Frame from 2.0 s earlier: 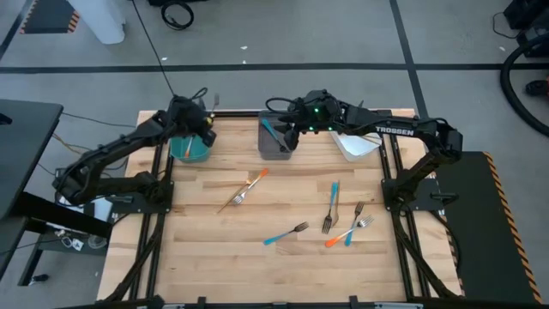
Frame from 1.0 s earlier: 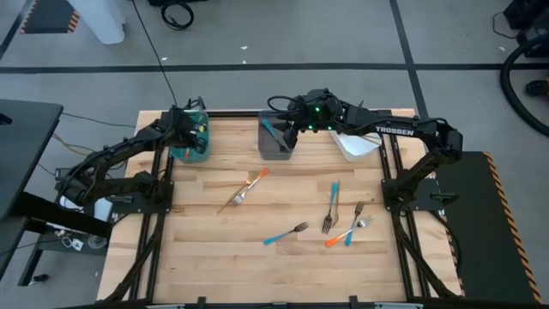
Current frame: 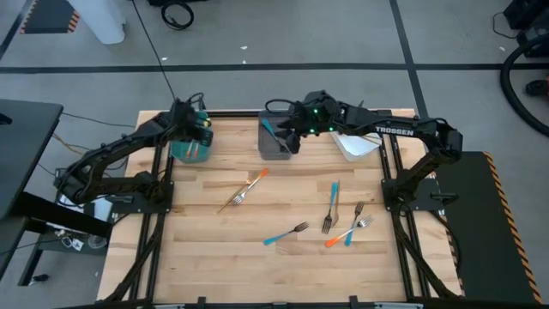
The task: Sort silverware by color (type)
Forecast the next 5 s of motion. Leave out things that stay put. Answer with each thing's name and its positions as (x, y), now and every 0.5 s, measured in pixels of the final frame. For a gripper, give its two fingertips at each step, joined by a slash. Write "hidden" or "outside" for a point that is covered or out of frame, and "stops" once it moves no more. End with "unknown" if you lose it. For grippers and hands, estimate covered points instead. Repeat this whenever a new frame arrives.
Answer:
blue-handled black fork: (330, 208) (330, 208) (330, 208) (330, 208) (330, 208) (331, 207) (328, 203) (313, 185) (294, 167) (273, 137) (262, 123)
gold fork: (336, 204) (336, 204) (336, 204) (336, 204) (336, 204) (340, 206) (343, 208) (346, 209) stops
robot's left gripper: (201, 133)/(206, 134) (224, 142)/(226, 145) (226, 140)/(229, 143) (226, 140)/(229, 143) (225, 140)/(229, 143) (225, 141)/(229, 143) (226, 141)/(229, 143) (231, 143)/(234, 145) (244, 137)/(245, 142) (246, 132)/(247, 137) (249, 131)/(250, 135)
robot's right gripper: (274, 135)/(277, 127) (292, 155)/(294, 147) (312, 190)/(310, 181) (329, 212)/(324, 205) (333, 215)/(328, 210) (333, 215)/(328, 211) (326, 211)/(325, 210) (315, 197)/(315, 196) (292, 172)/(292, 171) (267, 145)/(267, 143) (257, 124)/(257, 123)

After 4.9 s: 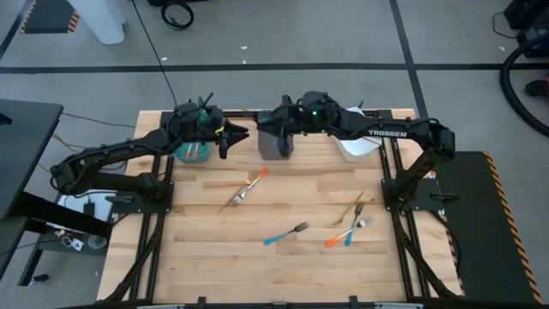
blue-handled black fork: (262, 124) (263, 122) (263, 121) (264, 120) (263, 121) (262, 120) (260, 119) (255, 130) (253, 133) (257, 126) (268, 124)
robot's left gripper: (248, 131)/(249, 135) (249, 126)/(252, 130) (265, 130)/(266, 135) (266, 133)/(265, 137) (274, 136)/(273, 141) (273, 132)/(273, 135) (271, 128)/(271, 129) (270, 128)/(270, 128) (264, 129)/(264, 129) (269, 122)/(269, 122) (277, 123)/(277, 123)
robot's right gripper: (257, 128)/(257, 126) (258, 108)/(259, 107) (255, 113)/(255, 112) (259, 120)/(259, 119) (258, 121)/(258, 120) (258, 121)/(258, 120) (258, 119)/(258, 117) (260, 118)/(261, 109) (273, 117)/(276, 110) (283, 136)/(285, 129) (296, 147)/(300, 140)

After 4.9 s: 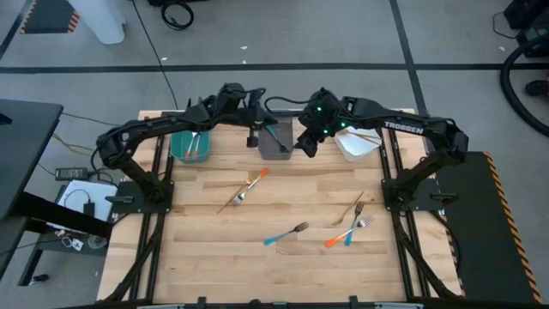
blue-handled black fork: (267, 123) (275, 127) (279, 134) stops
black camera device with cable: (256, 305) (266, 305) (273, 305) (274, 305) (273, 304) (269, 302) (272, 302) (273, 301) (257, 304) hidden (306, 299)
robot's left gripper: (276, 123)/(276, 123) (280, 128)/(280, 128) (282, 135)/(282, 135) (284, 138)/(284, 139) (285, 135)/(283, 141) (279, 133)/(278, 140) (278, 135)/(278, 142) (282, 136)/(282, 142) (270, 131)/(271, 137) (260, 137)/(261, 143) (241, 143)/(243, 149)
robot's right gripper: (294, 148)/(297, 141) (298, 145)/(303, 138) (299, 152)/(303, 145) (299, 153)/(303, 145) (299, 153)/(303, 146) (295, 151)/(299, 143) (300, 149)/(305, 142) (303, 149)/(308, 142) (306, 142)/(311, 137) (299, 147)/(303, 142) (286, 139)/(289, 132)

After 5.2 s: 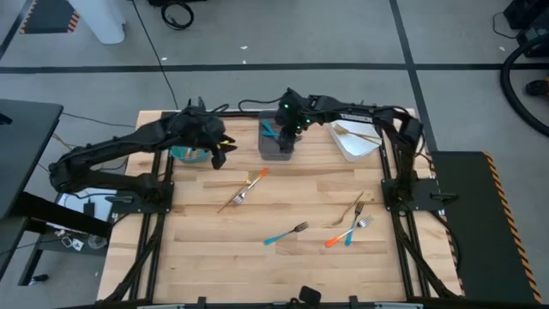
robot's left gripper: (235, 142)/(237, 148) (224, 139)/(227, 145) (225, 145)/(227, 150) (225, 144)/(227, 150) (227, 140)/(229, 147) (228, 138)/(229, 145) (228, 135)/(230, 142) (224, 114)/(227, 121) (220, 112)/(223, 119) (227, 127)/(231, 132) (236, 157)/(239, 162)
robot's right gripper: (280, 138)/(283, 131) (281, 141)/(284, 134) (288, 146)/(290, 141) (290, 148)/(290, 147) (286, 140)/(286, 139) (281, 138)/(282, 137) (276, 139)/(279, 138) (271, 109)/(273, 106) (264, 88)/(265, 84) (261, 129)/(261, 125) (266, 162)/(266, 157)

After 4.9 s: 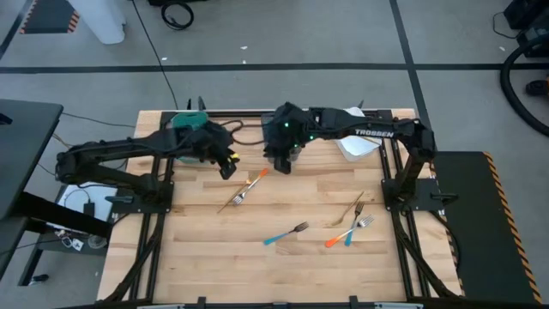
blue-handled black fork: (286, 233) (286, 233) (286, 233) (286, 233) (286, 233) (286, 233) (286, 233) (286, 234) (287, 235) (286, 227) (284, 207)
robot's left gripper: (236, 155)/(239, 160) (238, 168)/(240, 174) (238, 182)/(239, 189) (230, 189)/(232, 196) (229, 190)/(230, 196) (235, 190)/(238, 196) (239, 190)/(241, 196) (238, 190)/(240, 197) (237, 191)/(239, 197) (239, 191)/(240, 197) (245, 196)/(245, 203)
robot's right gripper: (264, 157)/(264, 153) (268, 174)/(268, 170) (268, 195)/(269, 191) (270, 203)/(271, 198) (273, 201)/(274, 197) (273, 202)/(274, 198) (283, 224)/(283, 219) (282, 236)/(282, 229) (289, 239)/(288, 231) (290, 233)/(290, 232) (288, 213)/(288, 212)

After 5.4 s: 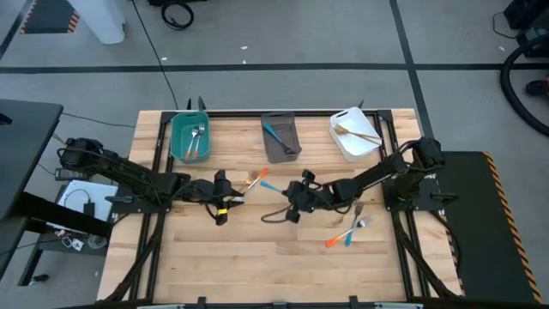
blue-handled black fork: (281, 191) (281, 173) (281, 154) (281, 135) (281, 137) (281, 139) stops
robot's right gripper: (283, 193)/(283, 193) (277, 172)/(277, 172) (272, 151)/(272, 150) (280, 136)/(280, 135) (281, 132)/(282, 132) (279, 137)/(281, 135) (272, 155)/(273, 151) (297, 197)/(297, 193) (331, 210)/(331, 206) (347, 215)/(346, 211) (346, 216)/(345, 213)

